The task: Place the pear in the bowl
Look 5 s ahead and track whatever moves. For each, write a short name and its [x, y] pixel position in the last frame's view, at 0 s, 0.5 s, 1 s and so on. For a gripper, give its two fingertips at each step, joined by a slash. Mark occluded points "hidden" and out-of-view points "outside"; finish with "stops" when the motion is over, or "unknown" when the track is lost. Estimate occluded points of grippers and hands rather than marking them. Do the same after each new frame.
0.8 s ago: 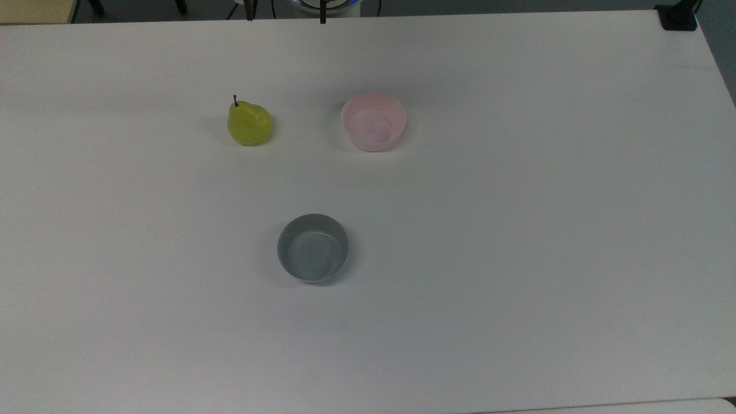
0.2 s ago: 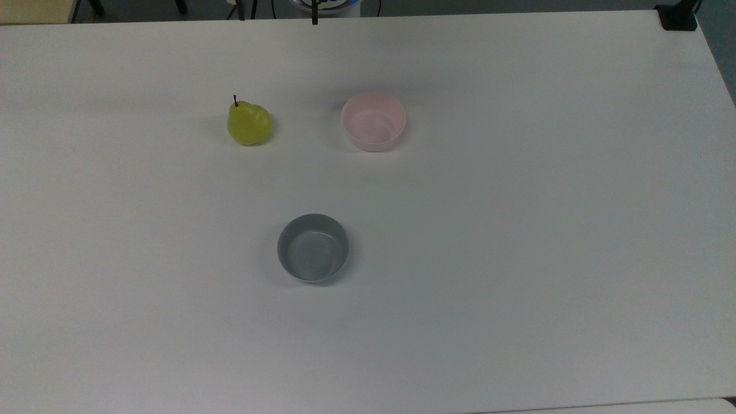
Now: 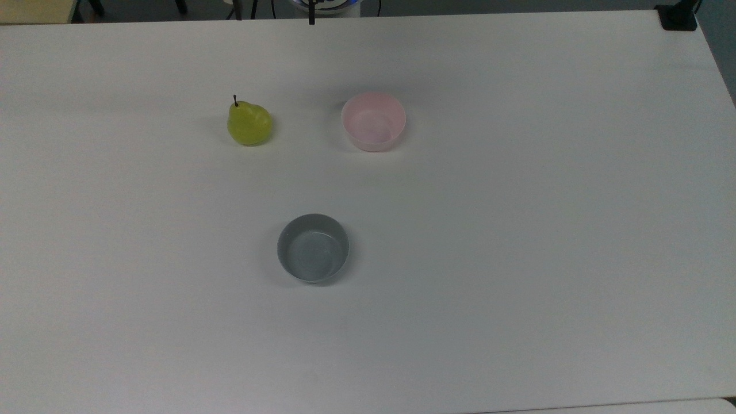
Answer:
green pear: [250, 123] [250, 123] [250, 123] [250, 123] [250, 123] [250, 123] [251, 121] [260, 103] [266, 81] [287, 58] [353, 64]
gripper: [244, 14]/[310, 19] [203, 12]/[269, 14] [192, 45]/[250, 42] [213, 89]/[263, 85] [218, 110]/[266, 108] [227, 125]/[272, 124] [229, 125]/[271, 124] [245, 114]/[290, 111] [238, 84]/[289, 82] [263, 61]/[314, 57] [335, 67]/[380, 57]

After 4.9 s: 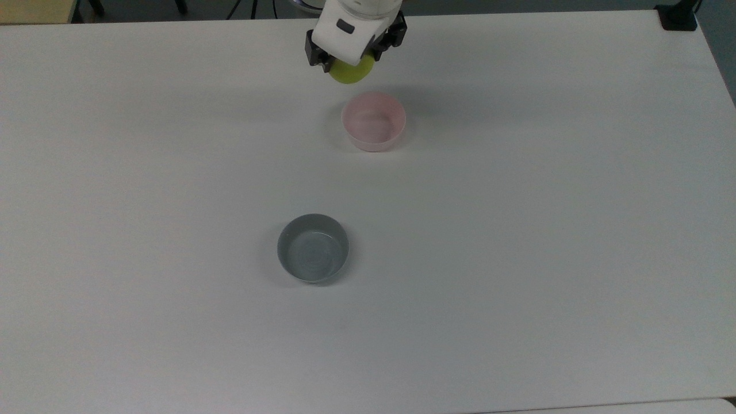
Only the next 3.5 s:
green pear: [351, 60] [368, 89] [371, 103] [371, 111] [370, 119] stops
gripper: [329, 66]/[374, 57] [350, 94]/[393, 86] [354, 111]/[395, 103] [353, 115]/[393, 107] [351, 115]/[396, 107] [351, 115]/[396, 107] [344, 109]/[394, 102] [309, 83]/[366, 81]

